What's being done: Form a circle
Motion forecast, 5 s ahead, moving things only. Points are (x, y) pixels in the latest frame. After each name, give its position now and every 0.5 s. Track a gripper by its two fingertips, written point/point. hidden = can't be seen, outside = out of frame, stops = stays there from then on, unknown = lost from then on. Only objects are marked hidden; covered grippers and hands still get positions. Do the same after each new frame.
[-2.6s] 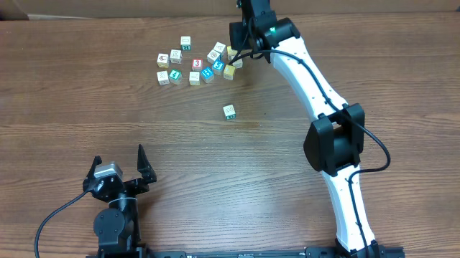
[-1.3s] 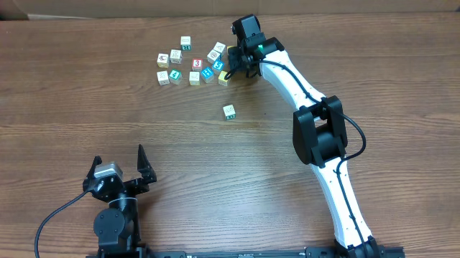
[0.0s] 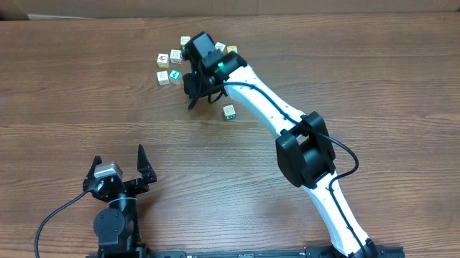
cream block with yellow face: hidden hidden hidden hidden (258, 94) (257, 110) (255, 114) (254, 114) (253, 114) (251, 118) (250, 119)
robot's right gripper: (190, 91)/(196, 89) (212, 79)/(218, 78) (225, 68)/(231, 68) (247, 56)/(255, 55) (255, 94)/(263, 93) (254, 112)/(260, 110) (251, 114)/(257, 112) (249, 111)/(255, 109) (246, 111)/(253, 109) (242, 118)/(254, 114) (242, 118)/(254, 114)

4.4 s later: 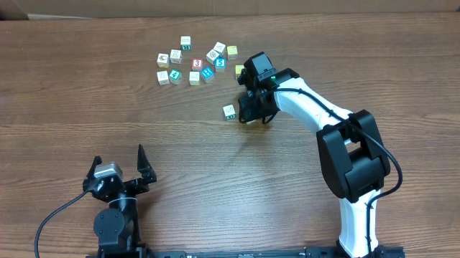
robot's right gripper: (243, 116)/(253, 113) (242, 118)/(254, 114) (240, 109)/(252, 105) (249, 94)/(249, 94) (253, 99)/(264, 96) (252, 118)/(267, 112) (249, 124)/(263, 119) (250, 122)/(261, 118) (249, 120)/(260, 116) (250, 118)/(257, 115) (246, 121)/(253, 120)

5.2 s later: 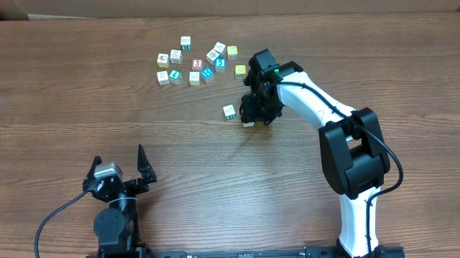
robot's right gripper: (246, 122)/(252, 121) (239, 126)/(246, 126) (239, 127)/(246, 126) (239, 123)/(246, 122) stops

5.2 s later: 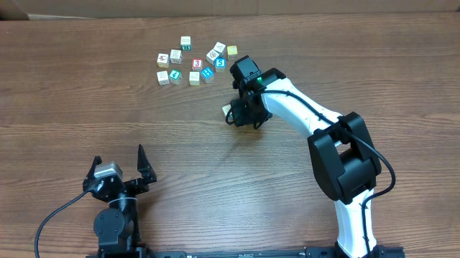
robot's left gripper: (102, 159)/(139, 148) (102, 159)/(139, 148) (102, 159)/(139, 148) (102, 159)/(139, 148) (102, 159)/(139, 148) (102, 159)/(139, 148) (102, 159)/(139, 148) (103, 158)/(140, 148) (106, 152)/(146, 147) (81, 112)/(129, 102) (125, 26)/(167, 19)
robot's right gripper: (237, 122)/(250, 120) (236, 96)/(250, 94) (252, 53)/(252, 53) (253, 44)/(258, 43) (237, 49)/(259, 47) (237, 29)/(263, 29) (326, 25)/(362, 36) (398, 32)/(431, 52) (411, 34)/(443, 56) stops

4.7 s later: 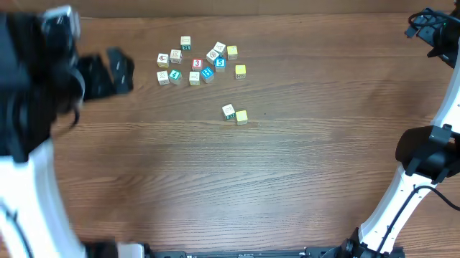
robot's left gripper: (81, 76)/(130, 64) (155, 21)/(177, 17) (190, 58)/(202, 55) (191, 75)/(201, 74) (182, 75)/(196, 73) (185, 76)/(200, 74) (186, 78)/(199, 77) (189, 81)/(198, 80) (188, 66)/(195, 66) (217, 69)/(225, 68) (227, 81)/(234, 79)

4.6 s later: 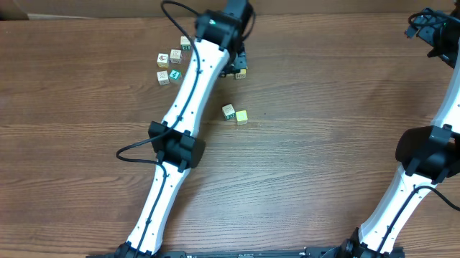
white block with yellow side: hidden hidden hidden (233, 92) (234, 91) (235, 93) (236, 97) (238, 101) (237, 100) (235, 101) (233, 100)
robot's left gripper: (222, 71)/(230, 69) (227, 84)/(234, 82) (227, 94)/(234, 92) (226, 94)/(237, 91) (229, 91)/(237, 89) (231, 93)/(239, 92) (234, 94)/(240, 94) (233, 100)/(244, 99) (236, 95)/(242, 95) (229, 96)/(237, 95) (228, 95)/(237, 94)

